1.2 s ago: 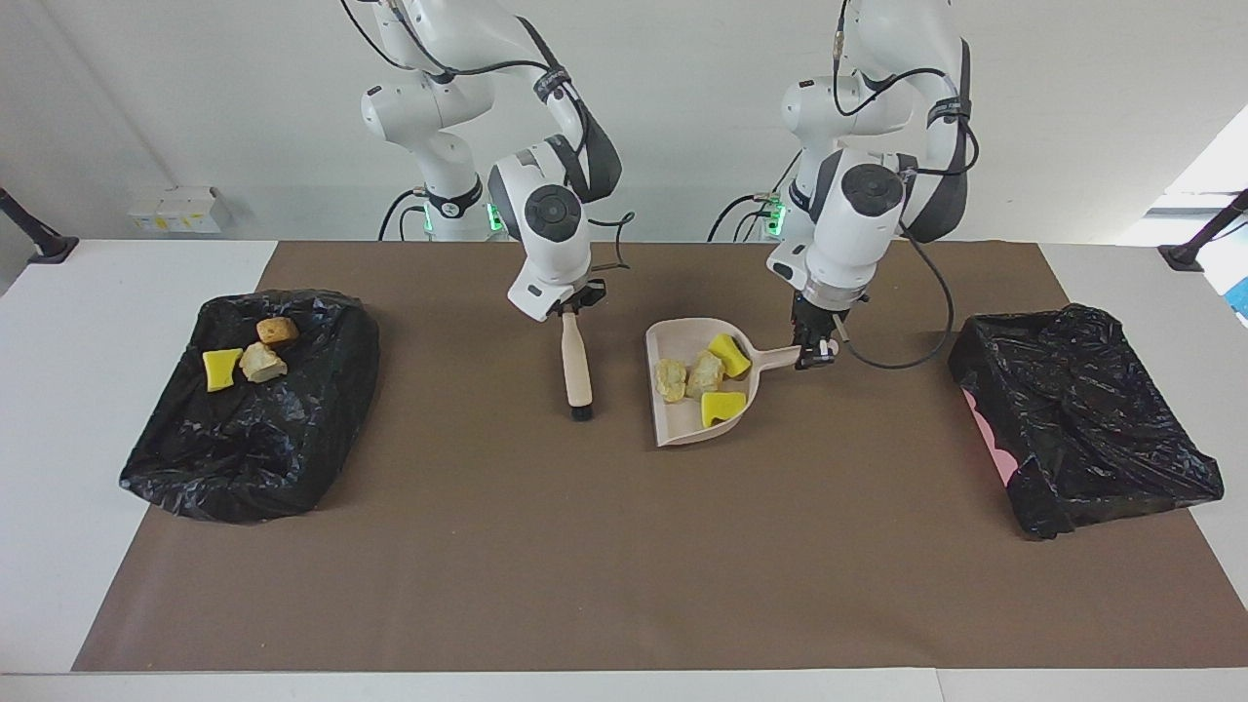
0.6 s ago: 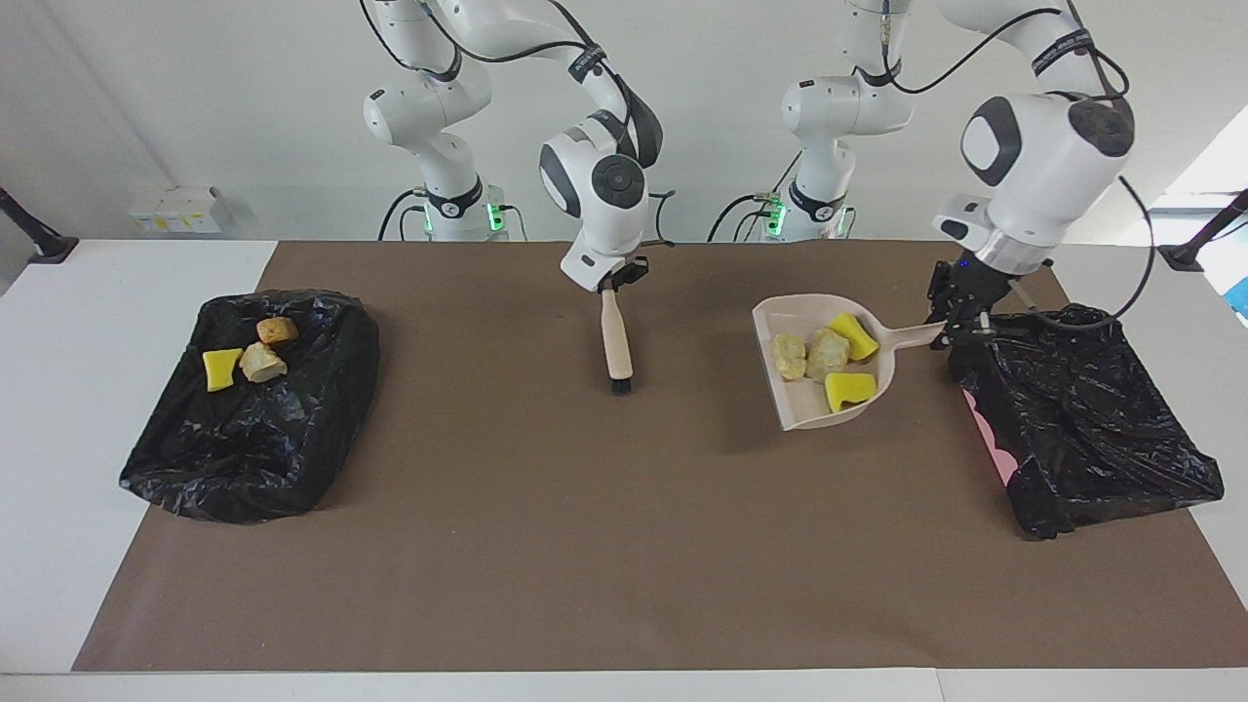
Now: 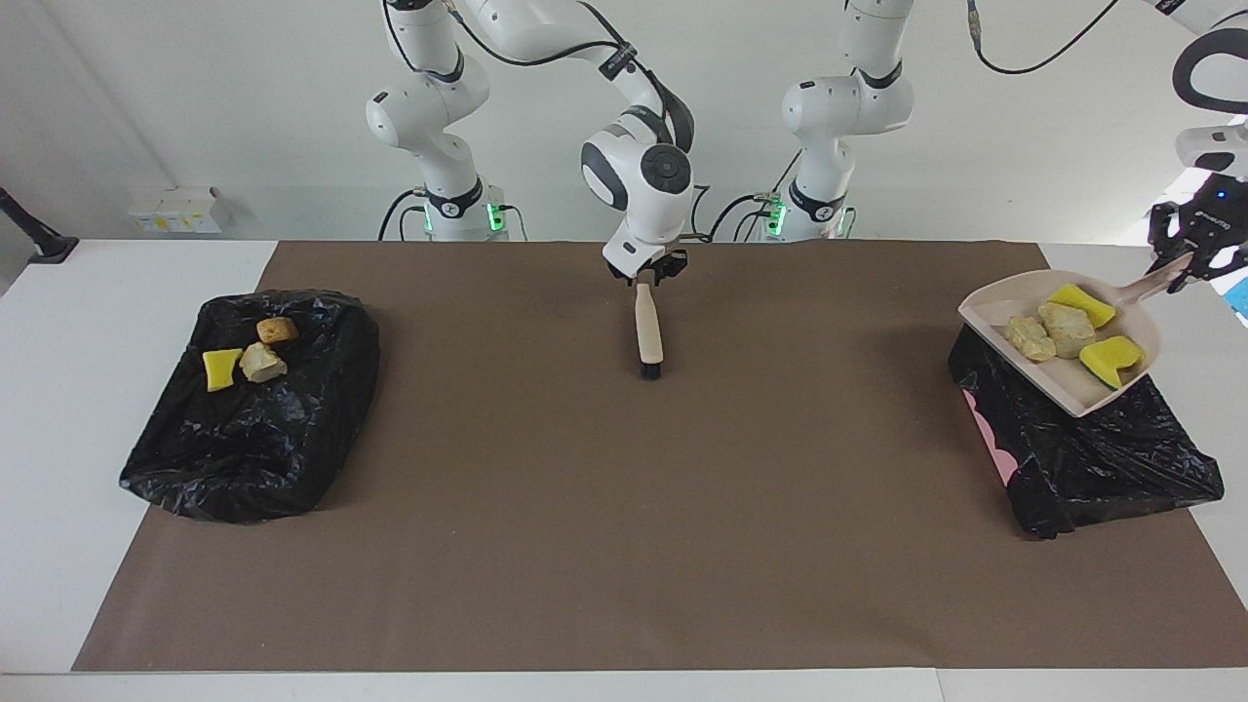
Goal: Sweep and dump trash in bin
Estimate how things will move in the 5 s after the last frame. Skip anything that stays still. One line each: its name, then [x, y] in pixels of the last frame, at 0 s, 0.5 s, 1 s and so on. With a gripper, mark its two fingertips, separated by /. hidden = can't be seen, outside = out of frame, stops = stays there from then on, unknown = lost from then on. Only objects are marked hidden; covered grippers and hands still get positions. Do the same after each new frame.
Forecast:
beige dustpan: [1067, 337] [1122, 339] [1150, 340] [1159, 335] [1160, 296] [1082, 330] [990, 374] [817, 463] [725, 494] [687, 504] [651, 503]
yellow sponge piece: [1082, 304] [1135, 300] [1116, 307] [1072, 324] [1064, 331] stops
notched yellow sponge piece: [1110, 359] [1164, 355] [1158, 361] [1129, 371] [1111, 381] stops
golden bread piece: [1030, 337] [1076, 343] [1058, 359] [1032, 361] [1032, 361] hidden hidden [1032, 361] stops
pale bread chunk: [1067, 328] [1117, 328] [1099, 344] [1063, 367] [1063, 367] hidden hidden [1063, 365] stops
robot's left gripper: [1165, 272]/[1185, 284] [1245, 260]/outside outside outside outside [1151, 246]/[1172, 258] [979, 308]/[1000, 317] [825, 362]/[845, 366] [712, 398]/[732, 399] [647, 418]/[666, 418] [639, 411]/[658, 411]
robot's right gripper: [630, 283]/[658, 283] [601, 281]/[651, 277] [534, 286]/[590, 277] [431, 310]/[495, 301] [343, 321]/[410, 309] [259, 318]/[328, 309] [258, 298]/[327, 298] [269, 265]/[340, 267] stops

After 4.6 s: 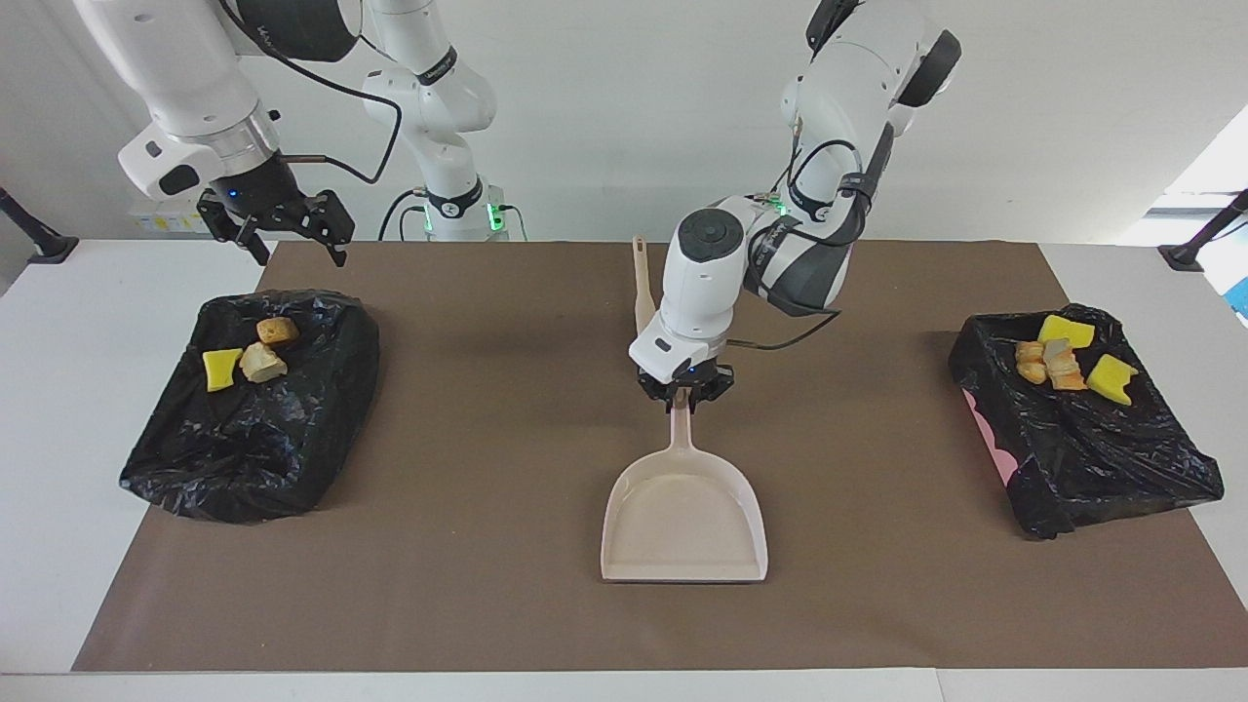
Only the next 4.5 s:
beige dustpan: [683, 505] [649, 503] stops
robot's left gripper: [644, 419]/[663, 419] [639, 409]/[657, 409] [632, 398]/[675, 398] [704, 368]/[765, 365] [844, 292]/[911, 295] [939, 224]/[1012, 229] [955, 224]/[1028, 230] stops

